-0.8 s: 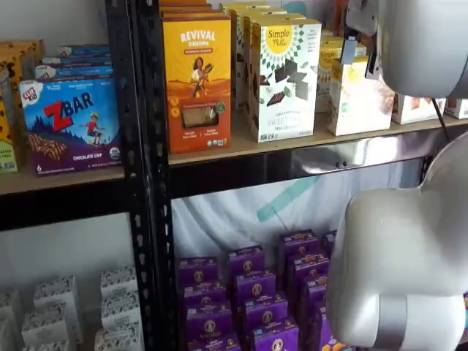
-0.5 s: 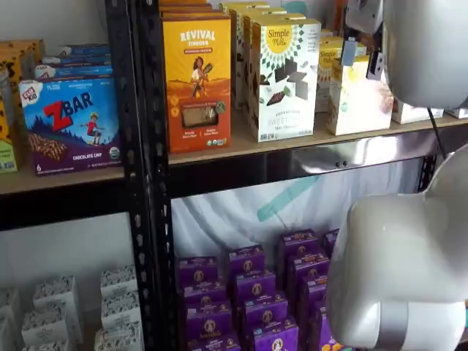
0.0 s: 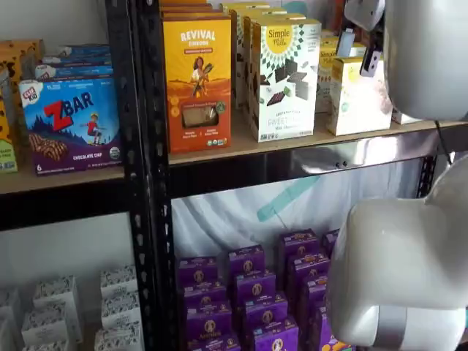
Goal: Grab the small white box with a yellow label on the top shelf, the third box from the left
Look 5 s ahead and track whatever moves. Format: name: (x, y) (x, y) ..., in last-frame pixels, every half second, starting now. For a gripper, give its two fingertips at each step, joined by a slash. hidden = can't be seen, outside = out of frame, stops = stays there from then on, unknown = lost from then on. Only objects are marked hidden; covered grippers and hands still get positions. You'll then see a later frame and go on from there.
robot gripper: (342, 56)/(367, 76) (344, 44)/(364, 66) (344, 48)/(365, 68) (344, 55)/(365, 75) (346, 60)/(367, 81) (349, 63)/(370, 82) (350, 66)/(369, 85) (352, 71)/(365, 86) (354, 75)/(362, 86) (356, 76)/(362, 85) (359, 75)/(365, 85)

